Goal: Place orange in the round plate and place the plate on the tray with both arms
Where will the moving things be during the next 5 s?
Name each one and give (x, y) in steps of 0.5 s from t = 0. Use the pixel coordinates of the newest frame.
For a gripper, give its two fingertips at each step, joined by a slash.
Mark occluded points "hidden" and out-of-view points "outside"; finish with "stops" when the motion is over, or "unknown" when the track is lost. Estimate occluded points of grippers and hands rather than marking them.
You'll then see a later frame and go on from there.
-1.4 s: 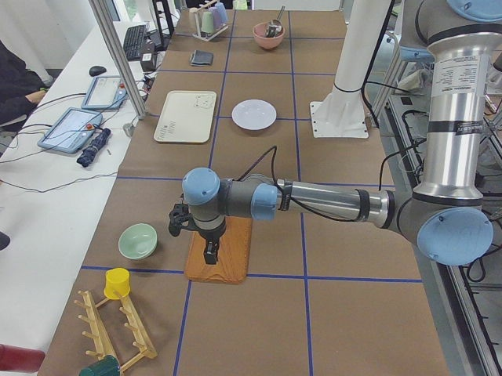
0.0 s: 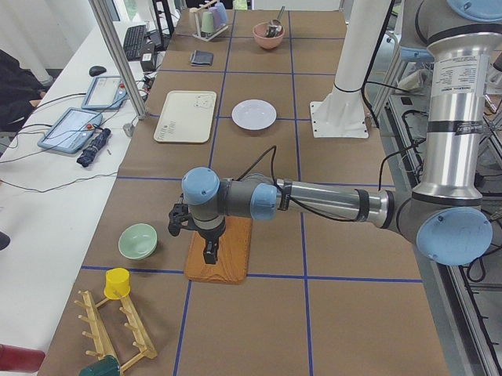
orange: hidden hidden hidden (216, 211) (216, 211) (216, 211) (216, 211) (214, 201) (211, 177) (211, 153) (232, 132)
robot's left gripper: (214, 259)/(219, 232) (214, 259)/(219, 232) (212, 257)/(217, 230) (202, 230)/(210, 206) (206, 210)/(212, 189) (208, 214)/(212, 194) (214, 217)/(219, 198) (215, 221)/(220, 203) (212, 209)/(216, 195) (211, 156)/(212, 143) (241, 113)/(238, 103)
robot's right gripper: (250, 3)/outside (250, 3)/outside (249, 3)/outside (247, 2)/outside (247, 4)/outside (247, 5)/outside (247, 5)/outside (247, 5)/outside (246, 6)/(246, 0) (243, 10)/(244, 5) (237, 13)/(239, 9)

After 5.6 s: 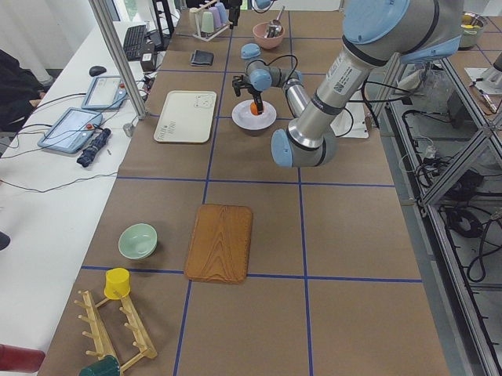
robot's left gripper: (260, 114)/(257, 105) (260, 118)/(258, 109) (258, 118)/(255, 109) (251, 117)/(248, 105) (227, 122)/(227, 108) (201, 134)/(201, 119) (195, 146)/(195, 130) (196, 150)/(196, 134) (196, 152)/(197, 137) stops
robot's right gripper: (232, 27)/(236, 24) (231, 34)/(235, 31) (232, 36)/(236, 34) (233, 39)/(237, 36) (238, 56)/(242, 54) (243, 78)/(247, 78) (245, 88)/(249, 89) (247, 91)/(251, 93) (252, 97)/(256, 98) (252, 100)/(256, 101) (254, 101)/(258, 103)

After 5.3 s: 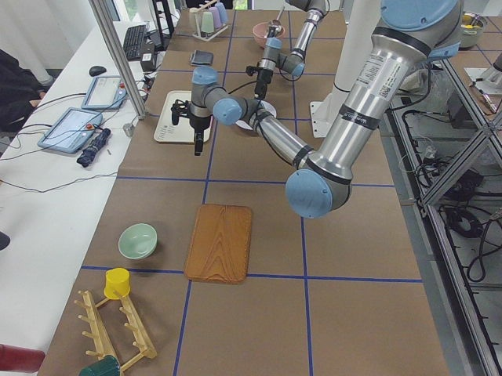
orange: hidden hidden hidden hidden (241, 119) hidden hidden (180, 114) stops
round white plate: (254, 114) (253, 116) (253, 117) (250, 116) (241, 110) (221, 99) (207, 104) (193, 109) (187, 111) stops
robot's left gripper: (197, 155)/(197, 140) (197, 156)/(198, 141) (197, 156)/(198, 141) (197, 156)/(197, 141) (198, 158)/(198, 143) (198, 160)/(198, 144) (198, 161)/(198, 146) (198, 163)/(198, 147) (198, 163)/(197, 148) (197, 164)/(197, 148) (191, 174)/(195, 157)
robot's right gripper: (255, 102)/(259, 104) (255, 104)/(259, 107) (255, 105)/(258, 108) (253, 107)/(254, 108) (247, 101)/(247, 102) (223, 90)/(224, 91) (197, 95)/(198, 96) (194, 101)/(195, 101) (197, 100)/(203, 100) (203, 76)/(212, 70) (213, 39)/(216, 31)

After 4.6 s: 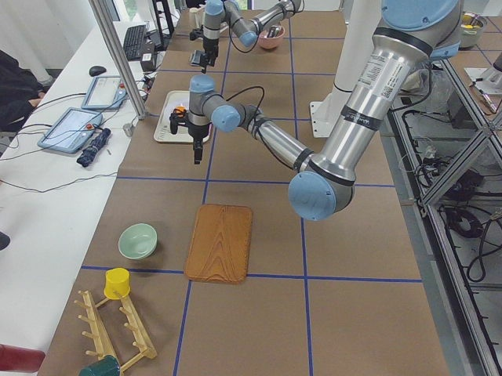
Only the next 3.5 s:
robot's left gripper: (197, 164)/(197, 149) (191, 178)/(195, 161) (194, 233)/(205, 212) (205, 269)/(214, 244) (211, 273)/(218, 245) stops
robot's right gripper: (204, 71)/(212, 65) (215, 34)/(218, 26) (235, 11)/(235, 3) (247, 7)/outside (251, 2)/outside stops

